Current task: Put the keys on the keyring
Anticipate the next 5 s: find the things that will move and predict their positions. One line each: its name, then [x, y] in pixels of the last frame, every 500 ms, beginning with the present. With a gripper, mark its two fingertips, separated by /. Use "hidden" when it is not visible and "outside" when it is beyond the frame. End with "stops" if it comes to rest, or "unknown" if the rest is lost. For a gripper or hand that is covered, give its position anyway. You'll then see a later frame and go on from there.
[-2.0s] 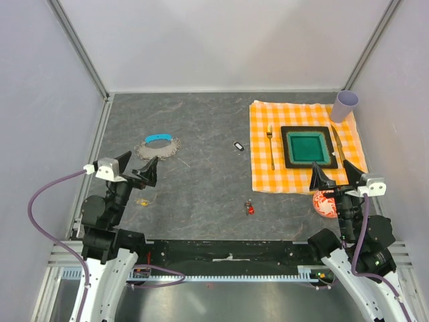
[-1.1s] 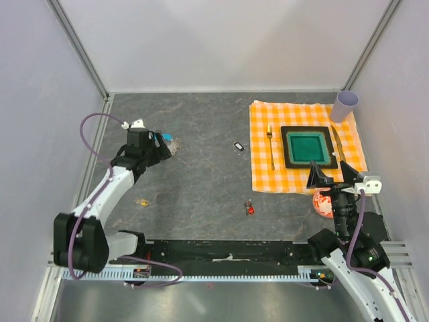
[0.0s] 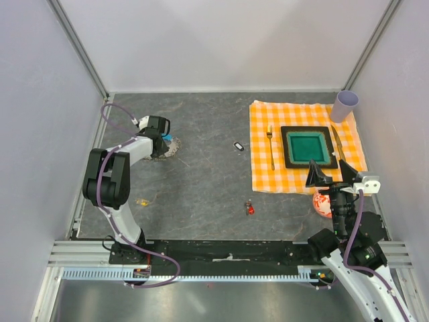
metal keyring holder with blue handle: [158, 147] [173, 160] [188, 173] [192, 176] [196, 175] [201, 176] [202, 176] [202, 178] [201, 185] [194, 196] [196, 194]
robot's left gripper: [157, 154]/[161, 152] [160, 161]/[163, 159] [190, 180]/[195, 178] [182, 182]/[198, 178] [192, 190]/[207, 186] [212, 180]/[227, 179] [212, 167]/[218, 172] [219, 166]/[225, 170] [216, 170]/[216, 170] [202, 176]/[203, 176] [205, 176]/[211, 175]

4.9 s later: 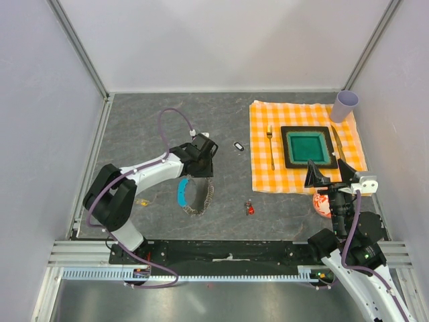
robot's left gripper: [204, 175]/[211, 175] [207, 177]/[212, 178] [202, 176]/[207, 177] [204, 172]/[206, 172] [207, 173]/[209, 173] [200, 170]/[205, 171] [195, 168]/[198, 169] [196, 172]/[198, 172] stops

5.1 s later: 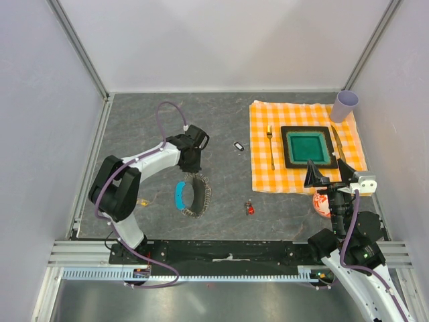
metal keyring holder with blue handle: [193, 195] [193, 195] [194, 195] [194, 195] [196, 189] [205, 165] [209, 171] [212, 173] [213, 172] [211, 178] [212, 175]
robot's left gripper: [193, 172]/[195, 172] [193, 173]/[194, 173] [195, 173]/[195, 173] [196, 174]/[196, 174] [195, 168]/[195, 168] [202, 157]/[202, 157] [211, 149]/[211, 149] [211, 163]/[211, 163] stops
robot's right gripper: [310, 159]/[338, 158] [310, 159]/[338, 158] [310, 159]/[337, 158] [308, 159]/[336, 158] [298, 161]/[324, 155] [261, 163]/[280, 148] [233, 155]/[245, 137] [223, 156]/[224, 146] [214, 164]/[214, 161] [212, 167]/[212, 164] [212, 166]/[212, 166]

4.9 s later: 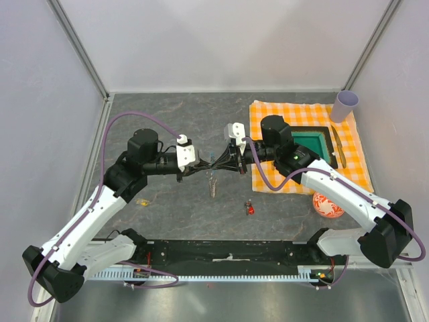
robot's left gripper: [211, 166]/[211, 166] [204, 158]/[206, 164] [203, 155]/[206, 166] [208, 160]/[209, 168] [210, 164]/[210, 169] [209, 162]/[209, 167] [210, 162]/[211, 166] [210, 162]/[211, 166] [210, 164]/[211, 166] [211, 165]/[211, 165] [207, 164]/[207, 164]

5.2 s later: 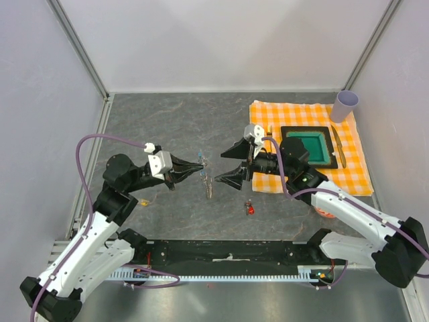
metal keyring holder with blue handle: [206, 175] [201, 177] [200, 174] [199, 175] [200, 174] [201, 173] [199, 176] [200, 174] [203, 175] [206, 171] [214, 162]
key with red tag: [249, 208] [249, 208] [249, 208] [249, 208] [249, 208] [249, 208] [249, 208] [249, 208] [245, 199] [236, 174] [232, 165]
robot's left gripper: [203, 165]/[203, 165] [198, 165]/[198, 165] [196, 163]/[196, 163] [196, 162]/[196, 162] [197, 162]/[197, 162] [198, 162]/[198, 162] [198, 162]/[198, 162] [198, 162]/[198, 162] [199, 164]/[199, 164] [206, 156]/[206, 156] [210, 154]/[210, 154]
robot's right gripper: [216, 177]/[221, 154] [236, 183]/[252, 173] [246, 198]/[256, 195] [246, 199]/[250, 197] [246, 200]/[249, 199] [247, 199]/[248, 199] [247, 199]/[248, 199] [247, 201]/[248, 200] [247, 197]/[247, 197] [238, 164]/[238, 164] [235, 160]/[235, 160]

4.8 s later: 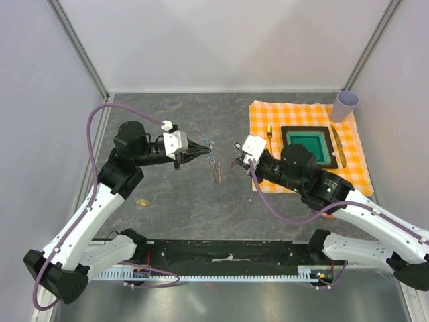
metal keyring holder with blue handle: [214, 160] [215, 167] [216, 173] [216, 179] [218, 181] stops
key with red tag: [233, 164] [229, 167] [226, 170] [222, 174] [221, 175] [222, 176] [224, 176] [227, 177] [228, 177] [227, 177] [223, 177]
robot's left gripper: [210, 150]/[210, 150] [209, 164]/[209, 164] [213, 169]/[213, 169] [214, 169]/[214, 169] [215, 171]/[215, 171] [215, 171]/[215, 171] [216, 173]/[216, 173] [218, 175]/[218, 175] [220, 177]/[220, 177] [220, 175]/[220, 175] [218, 173]/[218, 173]
robot's right gripper: [236, 159]/[236, 159] [229, 161]/[229, 161] [223, 167]/[223, 167] [224, 168]/[224, 168] [223, 169]/[223, 169] [223, 169]/[223, 169] [224, 171]/[224, 171] [224, 173]/[224, 173] [224, 175]/[224, 175] [224, 174]/[224, 174] [223, 173]/[223, 170]

